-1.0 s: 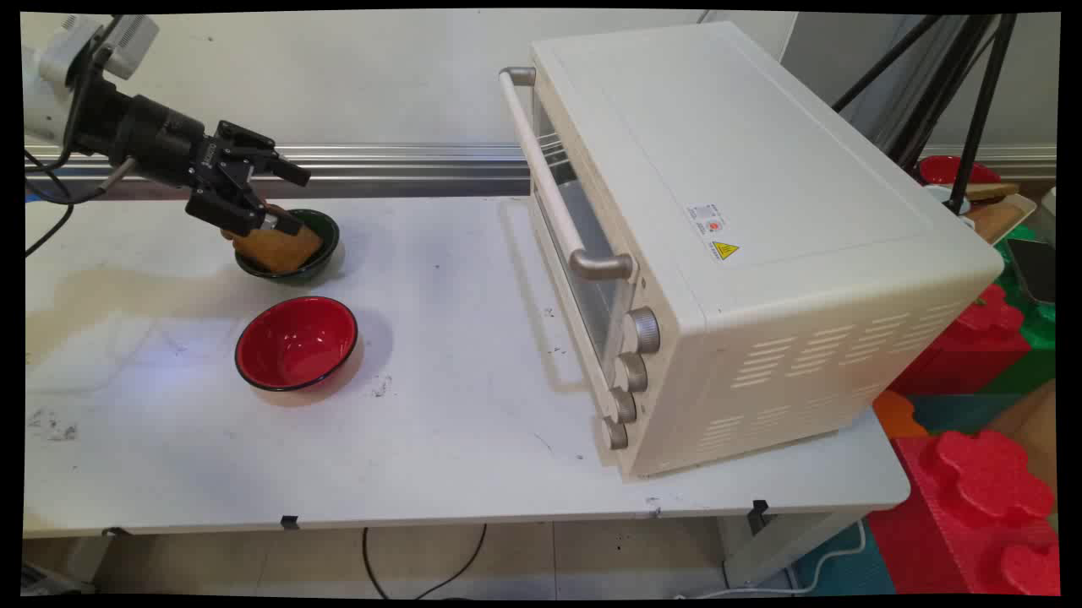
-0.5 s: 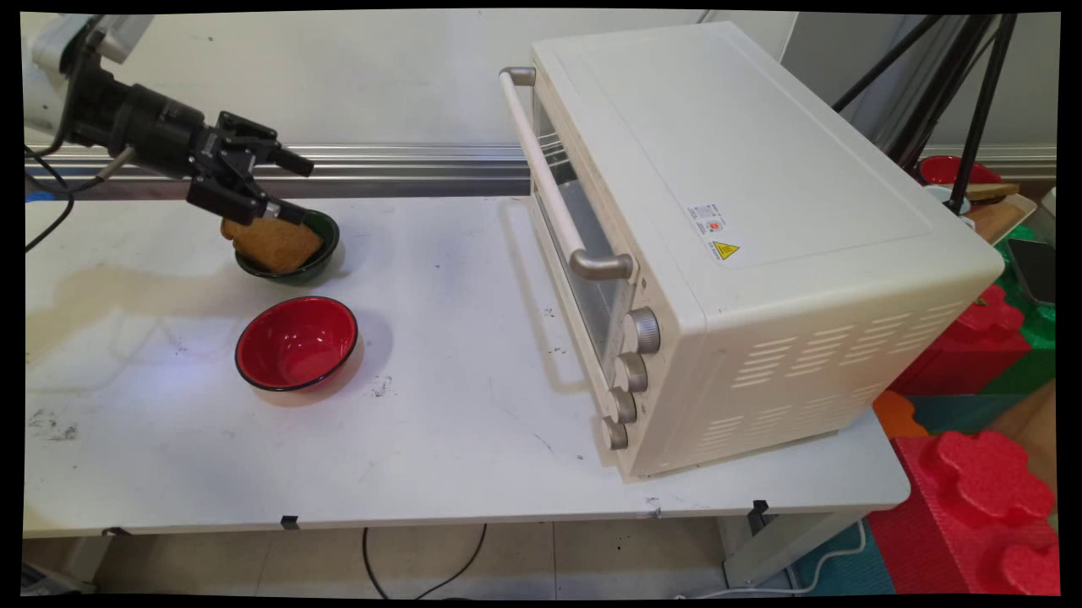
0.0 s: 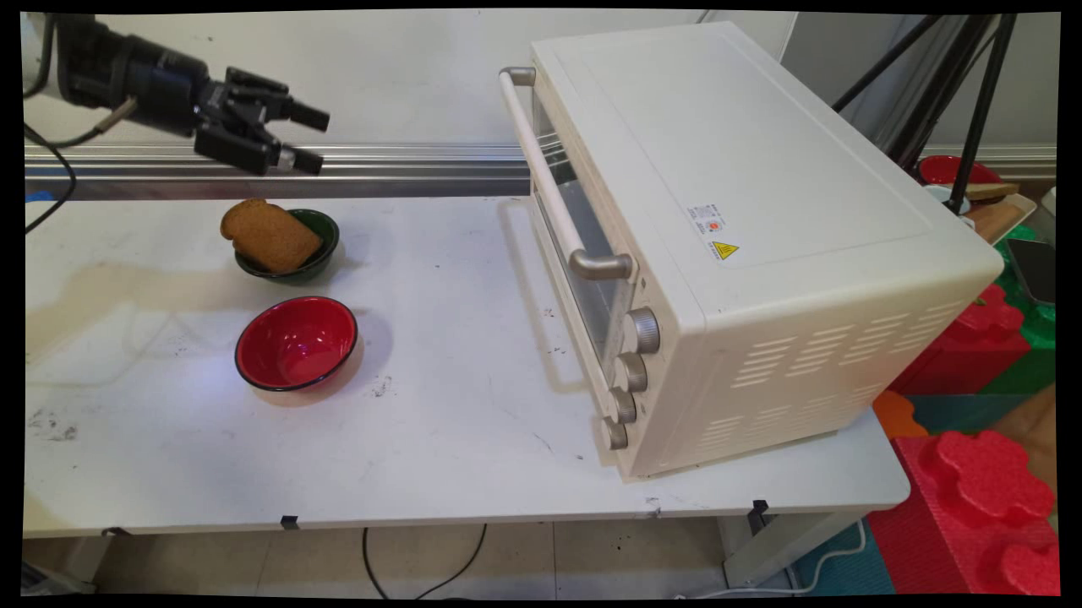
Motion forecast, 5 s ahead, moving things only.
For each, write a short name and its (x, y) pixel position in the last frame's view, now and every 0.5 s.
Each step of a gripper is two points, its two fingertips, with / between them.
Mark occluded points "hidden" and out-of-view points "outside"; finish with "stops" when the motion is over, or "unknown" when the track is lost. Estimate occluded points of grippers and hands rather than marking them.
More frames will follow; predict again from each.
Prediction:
glass oven door with handle: (570, 221) (570, 221) (570, 221) (570, 221) (570, 221) (570, 221) (570, 221) (566, 222) (554, 226) (533, 234) (511, 245)
black robot gripper: (321, 165)/(328, 122) (357, 117)/(360, 76) (404, 98)/(402, 57) (463, 100)/(455, 57) (510, 113)/(498, 69) (535, 115)/(530, 90) (548, 124)/(549, 111) (549, 134)/(550, 125) (533, 148)/(536, 140) (501, 170)/(505, 161) (466, 194)/(469, 186)

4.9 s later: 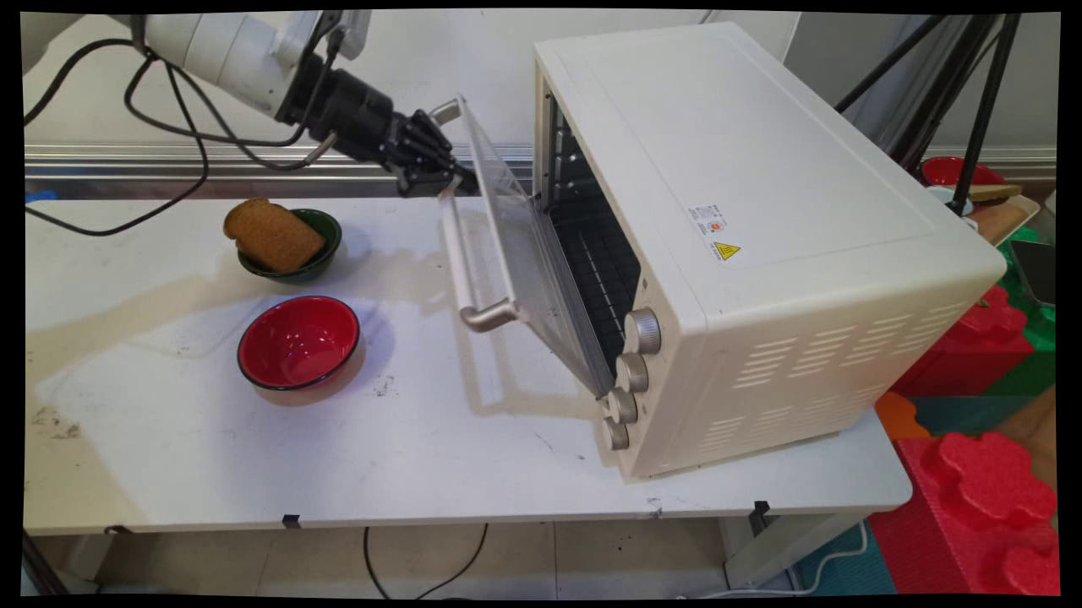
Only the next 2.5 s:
glass oven door with handle: (516, 241) (500, 253) (486, 265) (480, 277) (477, 285) (475, 292)
black robot gripper: (473, 187)/(477, 179) (445, 213)/(448, 204) (421, 234)/(424, 226) (405, 250)/(408, 242) (399, 261)/(402, 253) (394, 270)/(397, 262)

